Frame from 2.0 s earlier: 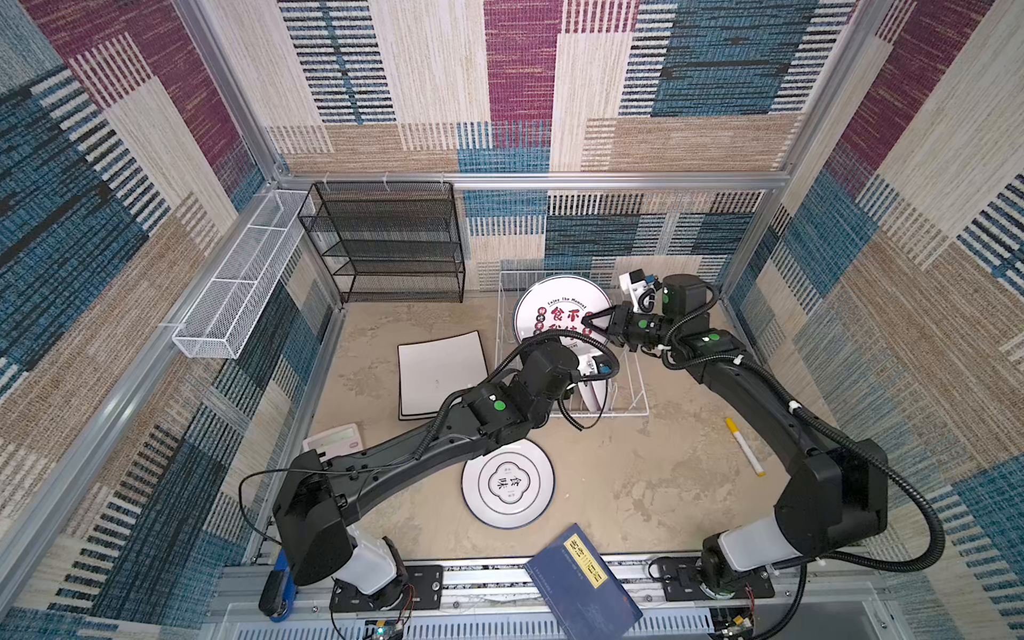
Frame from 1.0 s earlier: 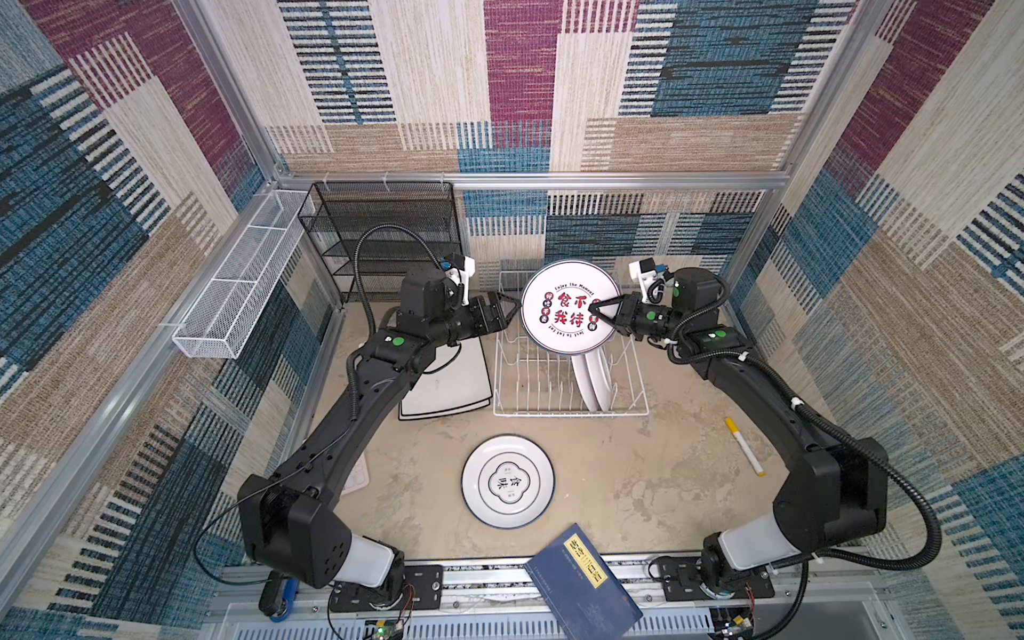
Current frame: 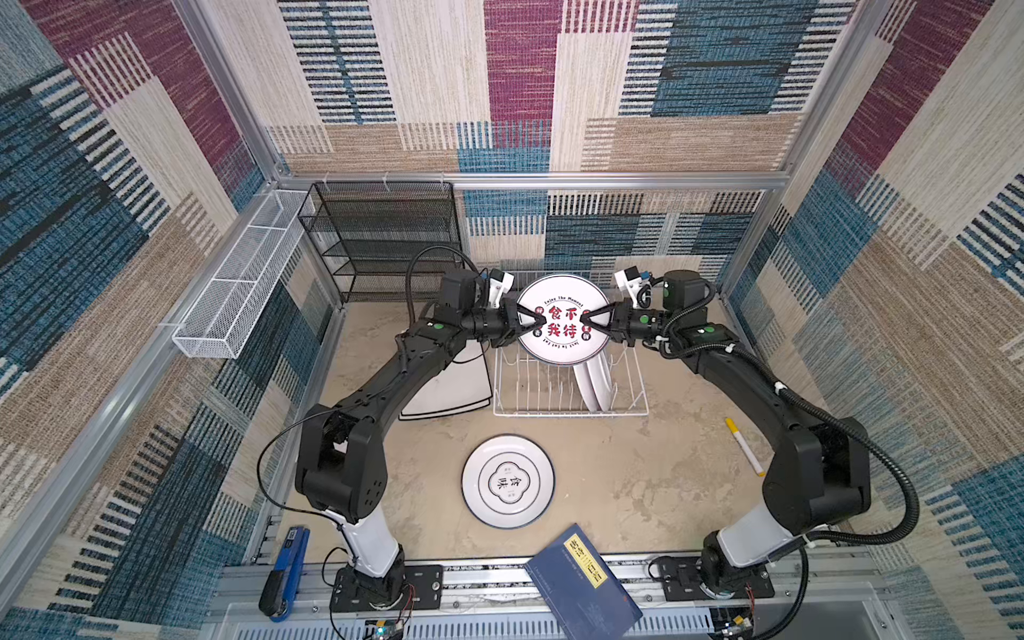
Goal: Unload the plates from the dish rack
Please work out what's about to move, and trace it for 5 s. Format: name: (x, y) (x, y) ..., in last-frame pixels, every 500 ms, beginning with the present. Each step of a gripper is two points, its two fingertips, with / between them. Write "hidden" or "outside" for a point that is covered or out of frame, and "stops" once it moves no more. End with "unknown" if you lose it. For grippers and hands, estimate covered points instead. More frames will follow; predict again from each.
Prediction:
white plate with red characters: (562, 318) (566, 322) (554, 314) (527, 362) (502, 416) (491, 472) (499, 475) stops
robot's left gripper: (543, 324)/(547, 321) (545, 323)/(547, 321) (530, 316)/(532, 315) (501, 346)/(504, 344) (478, 416)/(481, 415) (467, 471)/(471, 469) (476, 477)/(479, 475) (480, 474)/(486, 470) (469, 474)/(486, 463) (462, 475)/(480, 465) (461, 477)/(484, 466)
robot's right gripper: (580, 319)/(582, 320) (582, 312)/(588, 320) (591, 301)/(611, 303) (605, 352)/(630, 318) (598, 402)/(612, 355) (590, 421)/(602, 373) (588, 418)/(602, 373) stops

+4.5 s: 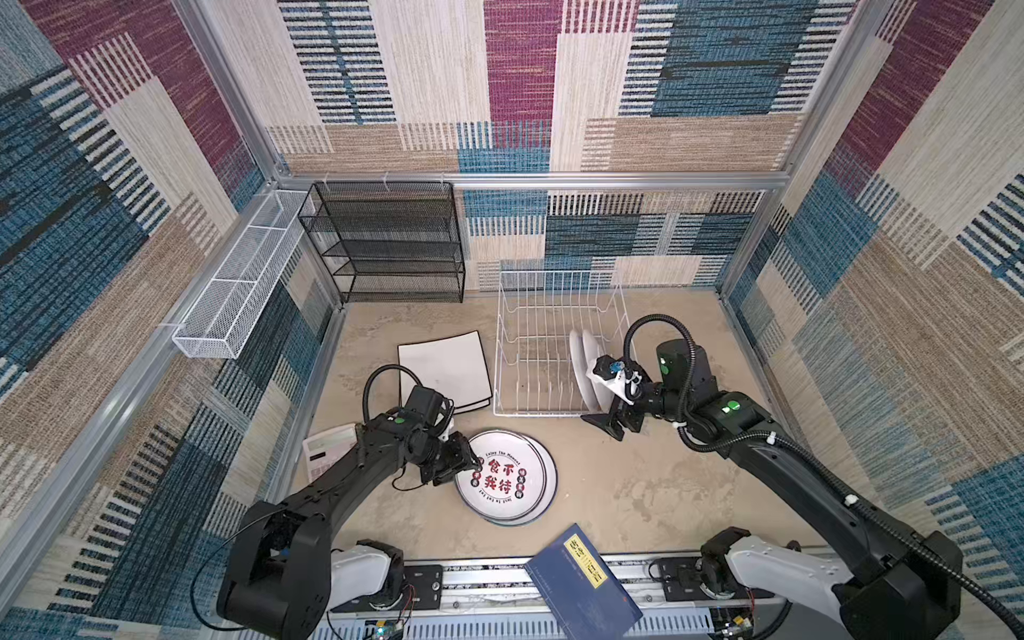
robot's left gripper: (462, 475)/(480, 465) (461, 477)/(484, 466) (455, 437)/(482, 426) (494, 363)/(522, 356) (541, 355)/(563, 350) (557, 358)/(570, 354) (557, 354)/(571, 349) (567, 360)/(582, 355) (580, 364)/(584, 362) (588, 360)/(590, 359) (595, 360)/(597, 359)
robot's right gripper: (582, 417)/(597, 374) (581, 417)/(596, 374) (593, 386)/(622, 351) (623, 351)/(663, 338) (631, 355)/(669, 349) stops

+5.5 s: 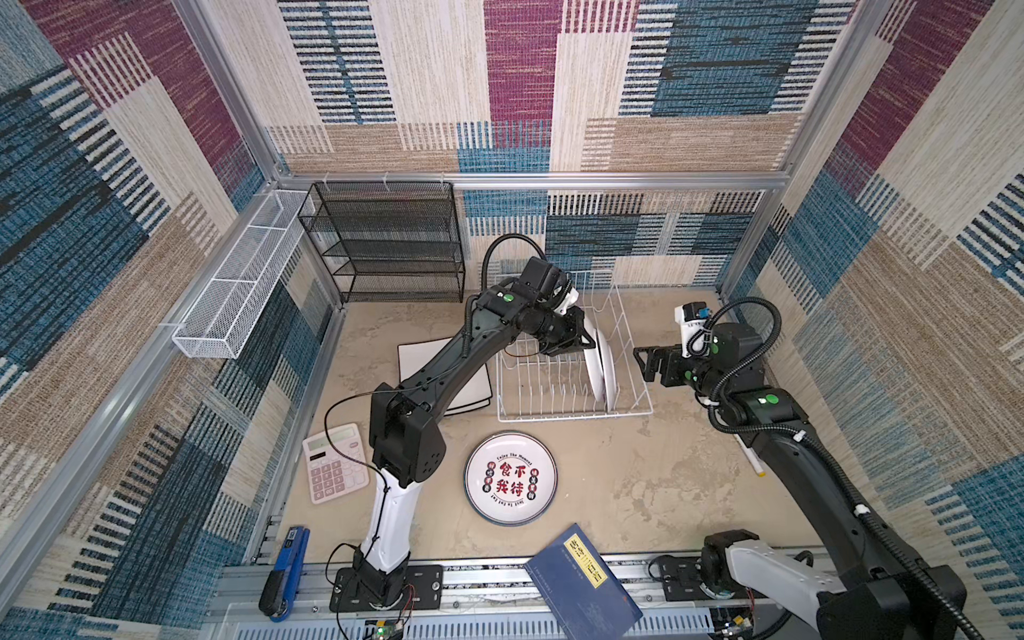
orange sunburst plate: (592, 358) (582, 349) (567, 327) (546, 309) (543, 307) (555, 318) (563, 323) (566, 324) (565, 320) (570, 320) (576, 320)
robot's left gripper: (593, 346)/(595, 345) (582, 337)/(584, 336) (568, 321)/(570, 321) (550, 317)/(553, 317) (537, 335)/(538, 337) (549, 359)/(550, 362) (556, 356)/(557, 359) (560, 357)/(560, 360) (561, 353)/(562, 361) (517, 325)/(548, 355) (515, 321)/(545, 320)
robot's right gripper: (635, 351)/(674, 348) (635, 348)/(674, 346) (631, 340)/(666, 339) (623, 312)/(649, 321) (608, 285)/(624, 298) (593, 295)/(609, 308) (589, 311)/(605, 322) (588, 321)/(593, 325) (591, 318)/(592, 320) (606, 314)/(608, 316) (604, 314)/(605, 316)

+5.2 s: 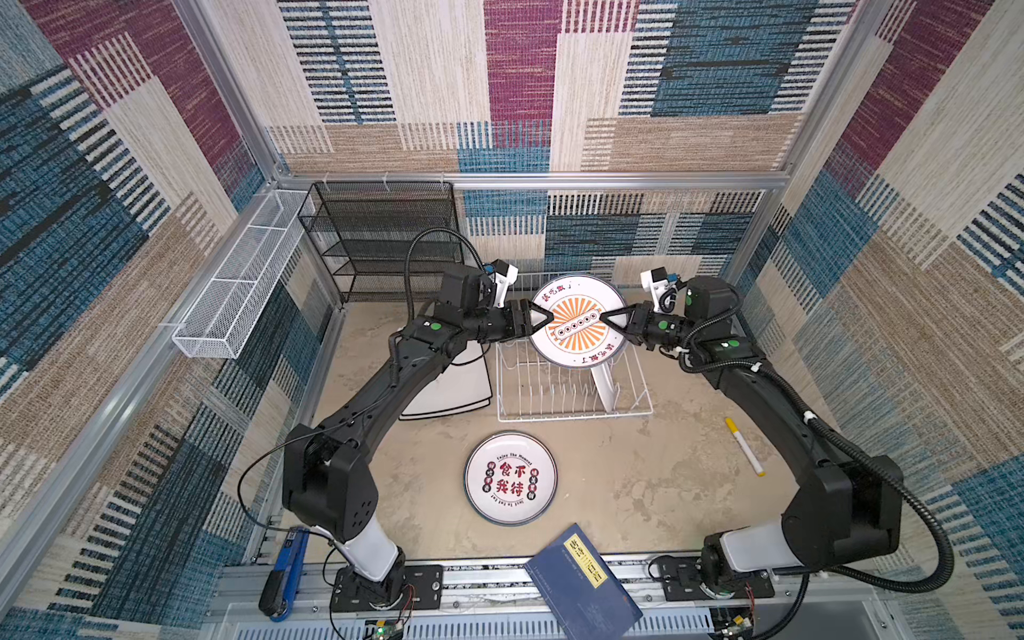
orange sunburst plate: (578, 320) (575, 322) (564, 335) (528, 387) (506, 446) (499, 478) (506, 478) (512, 478) stops
robot's left gripper: (534, 323)/(553, 317) (545, 319)/(547, 318) (528, 325)/(530, 324) (492, 381)/(494, 380) (464, 448)/(466, 447) (461, 485)/(463, 484) (474, 477)/(476, 476) (469, 477)/(486, 467) (469, 472)/(487, 461) (471, 467)/(492, 455) (465, 405)/(491, 394)
robot's right gripper: (602, 316)/(603, 318) (601, 316)/(603, 317) (612, 304)/(638, 304) (617, 349)/(646, 320) (604, 394)/(623, 353) (591, 413)/(607, 371) (588, 410)/(605, 371) (586, 408)/(604, 369) (587, 407)/(605, 369) (588, 406)/(607, 368) (595, 390)/(623, 360)

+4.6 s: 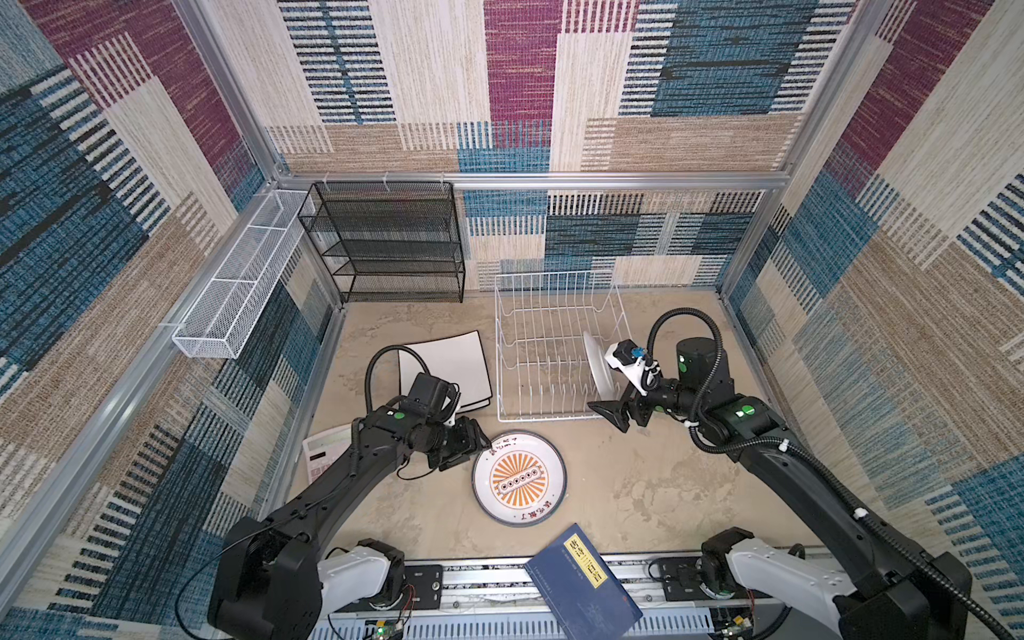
orange sunburst plate: (600, 371) (600, 371) (600, 371) (600, 371) (601, 371) (601, 371) (601, 366) (601, 349) (573, 326) hidden (563, 339)
robot's left gripper: (469, 457)/(490, 446) (469, 389)/(497, 379) (524, 356)/(553, 350) (574, 356)/(600, 352) (590, 364)/(608, 360) (603, 369)/(607, 368) (606, 364)/(609, 363) (606, 344)/(609, 342) (575, 331)/(579, 331) (545, 354)/(548, 357) (551, 362)/(552, 366)
robot's right gripper: (589, 404)/(609, 367) (600, 384)/(631, 358) (632, 369)/(670, 361) (643, 366)/(680, 364) (642, 360)/(678, 358) (644, 357)/(680, 354) (644, 356)/(680, 353) (647, 344)/(684, 342) (639, 322)/(669, 328) (625, 293)/(642, 304) (605, 303)/(621, 314)

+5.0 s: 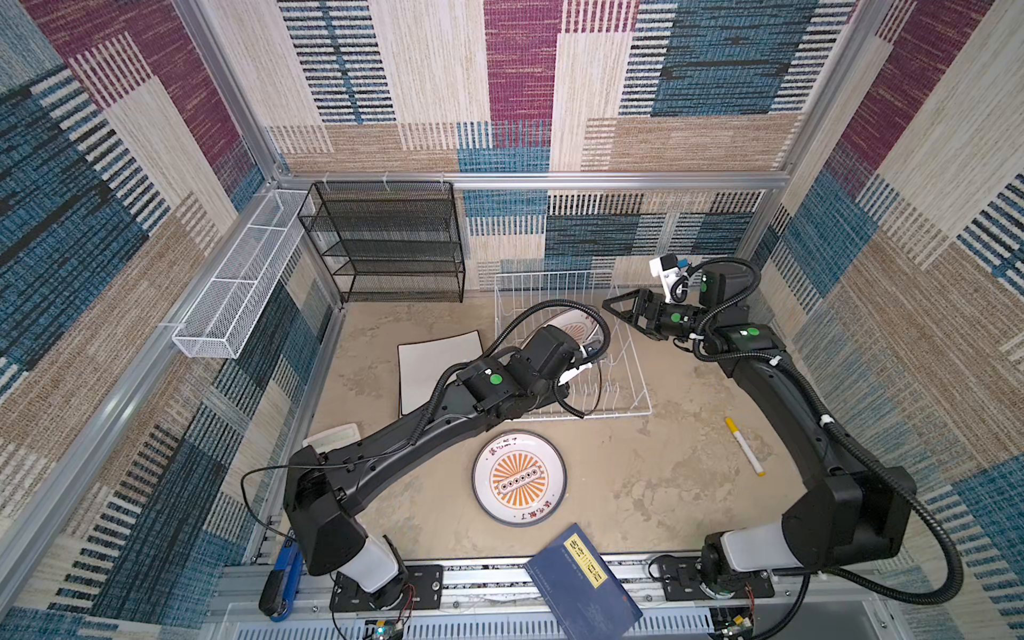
orange sunburst plate: (563, 339) (570, 341) (571, 339) (571, 329) (578, 322) (578, 323) (575, 324) (576, 326) (560, 338) (530, 392) (509, 450)
robot's left gripper: (551, 362)/(553, 366) (560, 361)/(561, 365) (561, 365)/(561, 368) (557, 345)/(565, 374) (508, 321)/(546, 350) (513, 326)/(542, 321) (546, 328)/(554, 324) (549, 326)/(551, 325) (532, 333)/(534, 332) (498, 387)/(500, 386) (475, 458)/(477, 457)
robot's right gripper: (603, 304)/(620, 315) (590, 327)/(603, 336) (594, 338)/(596, 340) (594, 330)/(596, 332) (605, 315)/(607, 316) (603, 314)/(605, 315) (598, 318)/(600, 319) (597, 317)/(599, 319) (609, 311)/(634, 312) (616, 350)/(642, 321) (602, 402)/(620, 361)

